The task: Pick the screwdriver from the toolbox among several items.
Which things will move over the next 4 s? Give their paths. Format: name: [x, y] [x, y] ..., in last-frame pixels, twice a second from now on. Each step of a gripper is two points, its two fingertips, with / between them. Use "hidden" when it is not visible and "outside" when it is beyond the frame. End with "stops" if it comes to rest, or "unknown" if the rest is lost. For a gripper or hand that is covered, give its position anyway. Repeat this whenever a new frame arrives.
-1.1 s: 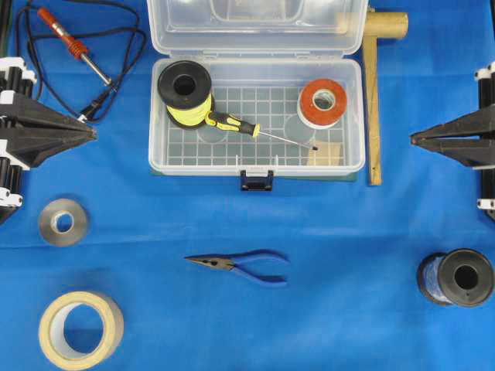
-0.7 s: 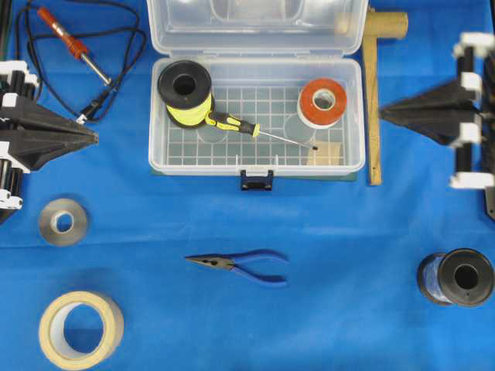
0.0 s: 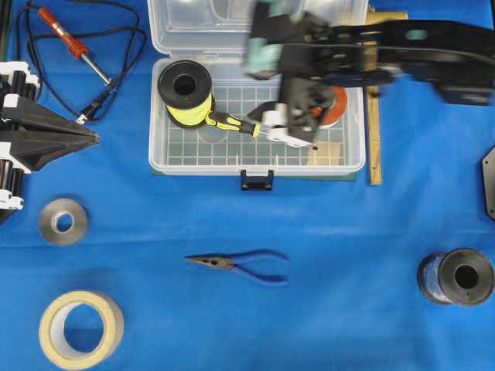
yellow and black screwdriver: [260, 131] [260, 131] [264, 128] [268, 142] [262, 173] [253, 207] [245, 242] stops
robot's right gripper: [249, 116]/[262, 72] [239, 138]/[250, 103] [244, 131]/[248, 116] [258, 122]/[264, 103] [230, 232]/[233, 213] [219, 245]/[223, 227] [226, 260]/[236, 216] [275, 219]/[282, 166] [403, 193]/[403, 139]

